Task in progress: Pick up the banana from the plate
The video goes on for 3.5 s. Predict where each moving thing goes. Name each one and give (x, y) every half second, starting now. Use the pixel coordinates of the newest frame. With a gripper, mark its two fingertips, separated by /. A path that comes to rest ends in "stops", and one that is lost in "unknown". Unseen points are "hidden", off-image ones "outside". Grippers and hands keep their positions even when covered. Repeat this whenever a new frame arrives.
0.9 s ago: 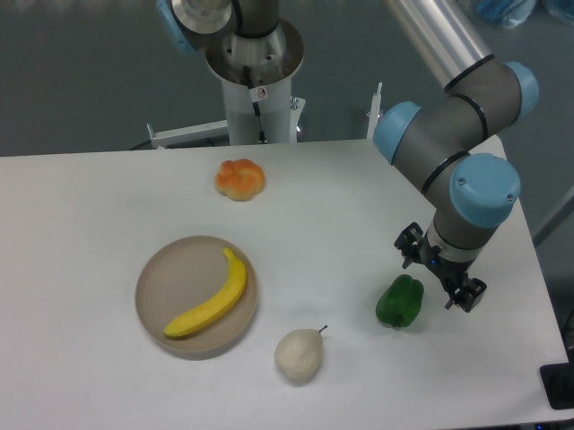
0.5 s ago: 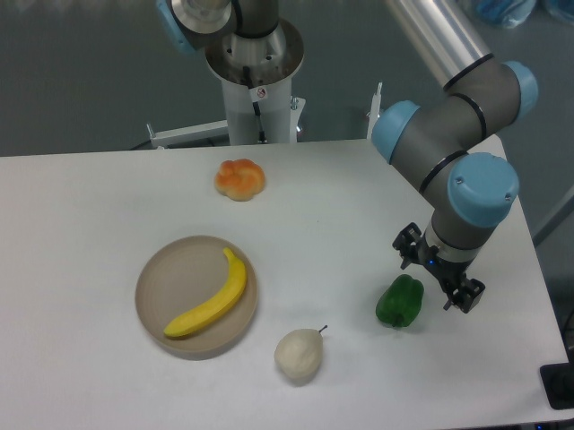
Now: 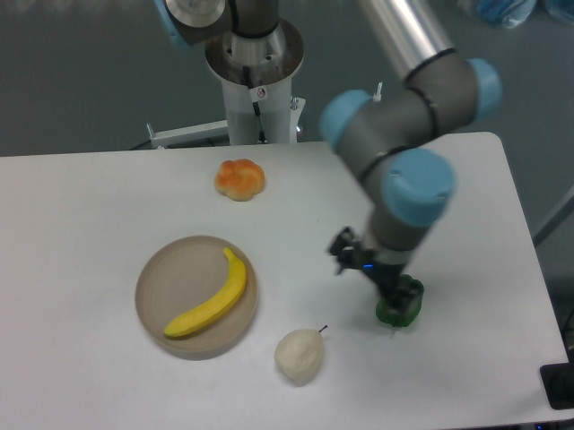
yellow banana: (214, 300) (214, 300) (214, 300) (214, 300) (205, 309) (246, 300) (331, 278) (419, 259)
round beige plate: (196, 297) (196, 297) (196, 297) (196, 297) (188, 308) stops
gripper: (390, 307)/(348, 271) (269, 311)/(227, 282) (230, 330)/(190, 302) (219, 330)/(183, 302) (200, 321)/(200, 321) (226, 318)/(226, 318) (331, 296)/(331, 296) (429, 278)/(429, 278)

